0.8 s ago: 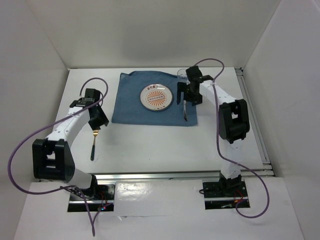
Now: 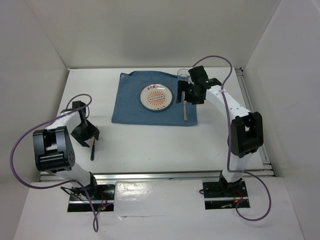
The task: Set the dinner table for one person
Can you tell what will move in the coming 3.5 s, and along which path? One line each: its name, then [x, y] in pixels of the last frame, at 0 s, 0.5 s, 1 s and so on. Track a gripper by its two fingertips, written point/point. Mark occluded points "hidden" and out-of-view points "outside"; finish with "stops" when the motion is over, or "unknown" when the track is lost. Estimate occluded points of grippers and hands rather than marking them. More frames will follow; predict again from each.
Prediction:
gold fork with dark handle: [94, 145] [96, 142] [100, 135] [116, 98] [127, 98] [130, 99] stops
robot's left gripper: [88, 146]/[96, 139] [95, 145]/[98, 143] [98, 136]/[99, 135] [115, 98]/[117, 98] [126, 99]/[127, 99] [126, 99]/[132, 99] [122, 87]/[132, 86] [106, 84]/[116, 83]
robot's right gripper: [177, 102]/[192, 103] [177, 102]/[192, 103] [177, 101]/[192, 103] [180, 99]/[195, 101] [182, 103]/[198, 104] [183, 102]/[199, 104] [186, 102]/[202, 104] [193, 103]/[210, 108]

